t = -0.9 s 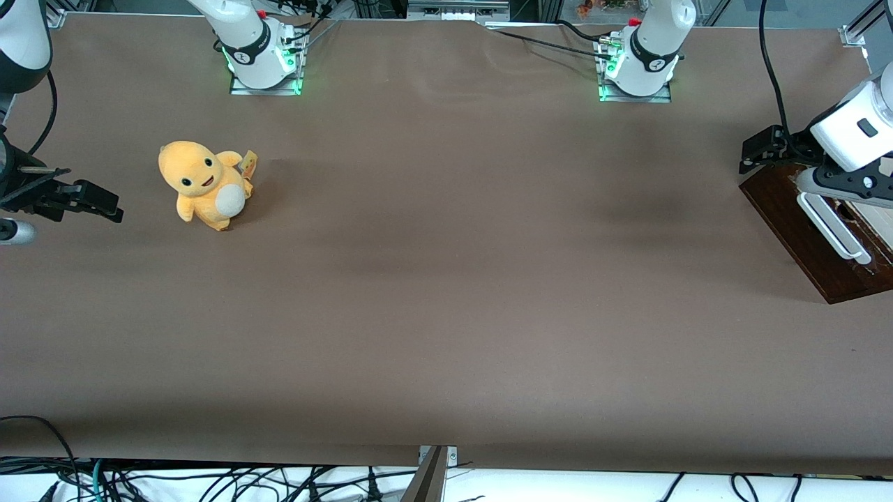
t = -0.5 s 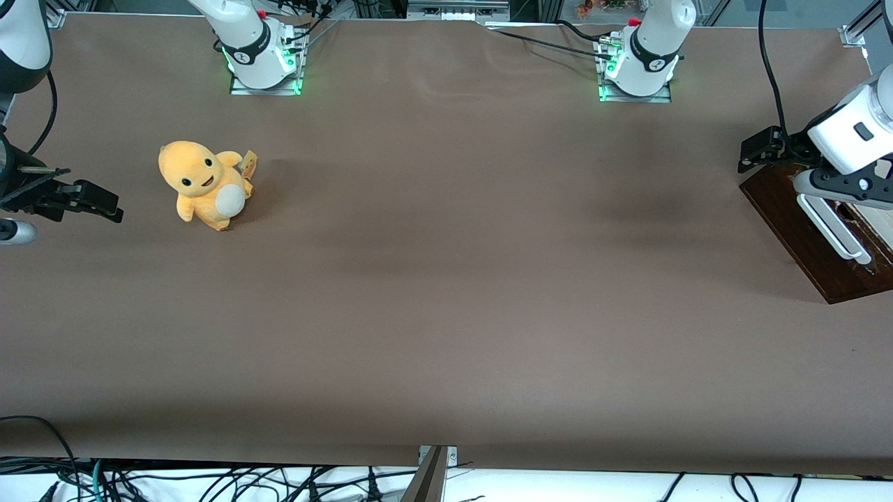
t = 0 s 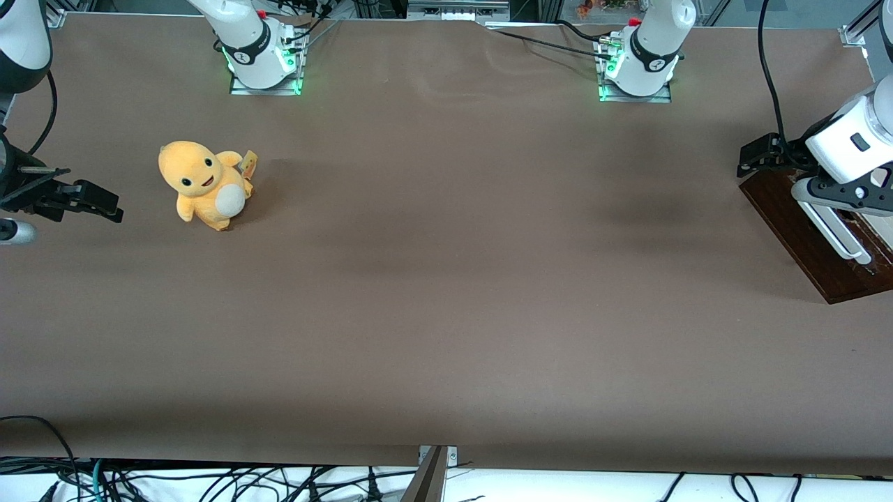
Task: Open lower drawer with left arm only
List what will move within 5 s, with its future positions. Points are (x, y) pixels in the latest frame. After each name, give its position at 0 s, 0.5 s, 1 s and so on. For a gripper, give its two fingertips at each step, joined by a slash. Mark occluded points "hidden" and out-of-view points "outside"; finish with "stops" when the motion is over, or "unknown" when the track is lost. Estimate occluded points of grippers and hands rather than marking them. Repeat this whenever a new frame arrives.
lower wooden drawer with white handle: (879, 219) (879, 219) (879, 219) (879, 219) (879, 219) (879, 219) (879, 219) (879, 219) (870, 220) (855, 223) (840, 225)
right gripper: (818, 205)/(857, 213) (818, 205)/(857, 213) (818, 205)/(857, 213) (806, 228)/(846, 236) (797, 248)/(831, 259) (810, 242)/(824, 255) (823, 235)/(827, 247) (830, 231)/(833, 240) (825, 231)/(827, 238) (810, 233)/(813, 240) (796, 235)/(799, 242)

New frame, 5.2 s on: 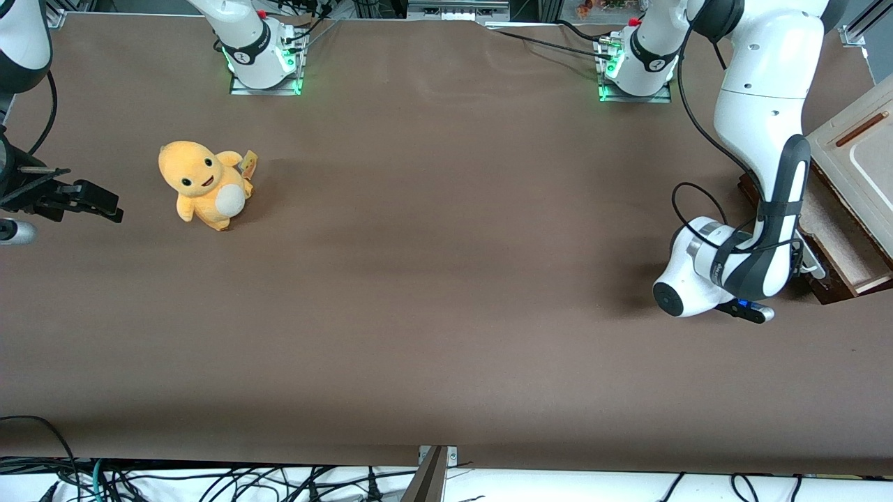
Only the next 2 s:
right gripper: (791, 236)/(794, 243) (783, 245)/(790, 260) (787, 272)/(816, 284) (825, 256)/(856, 266) (865, 231)/(892, 240)

